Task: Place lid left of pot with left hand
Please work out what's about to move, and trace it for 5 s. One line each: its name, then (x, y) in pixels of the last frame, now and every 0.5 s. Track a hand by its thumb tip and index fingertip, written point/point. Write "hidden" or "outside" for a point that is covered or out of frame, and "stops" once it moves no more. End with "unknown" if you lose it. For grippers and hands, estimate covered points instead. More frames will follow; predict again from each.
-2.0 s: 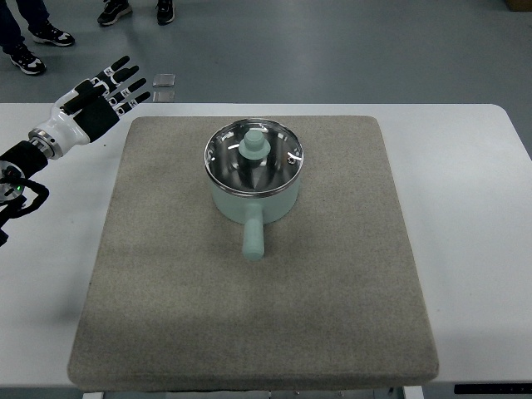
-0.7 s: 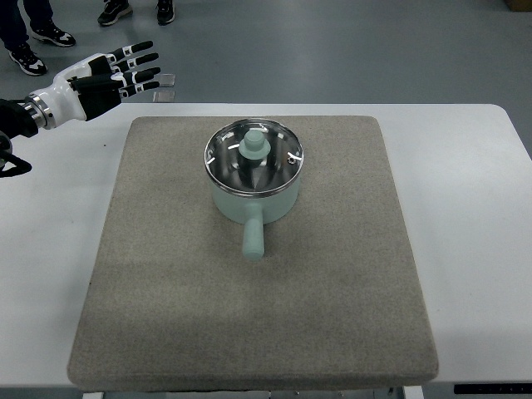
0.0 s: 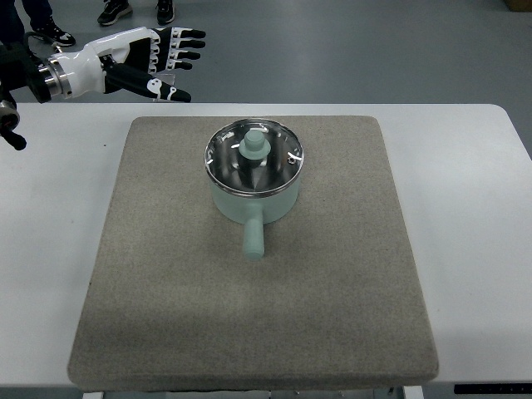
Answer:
white and black robot hand: (190, 98)/(205, 34) (198, 126)/(240, 58) (213, 150)/(272, 98) (219, 153)/(279, 109) (223, 155)/(281, 119) (226, 158)/(278, 128) (230, 160)/(274, 136) (235, 157)/(267, 143) (237, 154)/(264, 144) (240, 152)/(262, 145) (241, 149)/(261, 143)

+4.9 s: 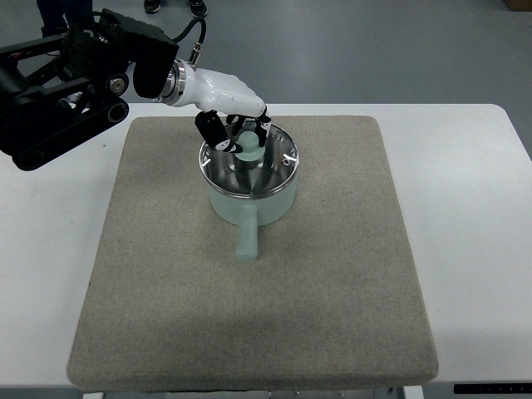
glass lid with mint green knob: (249, 159) (245, 151) (242, 143) (206, 130) (131, 144) (135, 155) (141, 166) (146, 176) (148, 183) stops
white and black robot hand: (242, 150)/(262, 145) (238, 142)/(258, 136) (234, 133)/(254, 127) (199, 120)/(217, 113) (122, 135)/(141, 126) (127, 147)/(145, 138) (132, 159)/(149, 149) (137, 171)/(154, 160) (136, 184)/(175, 140) (146, 130)/(158, 70) (87, 52)/(110, 11)

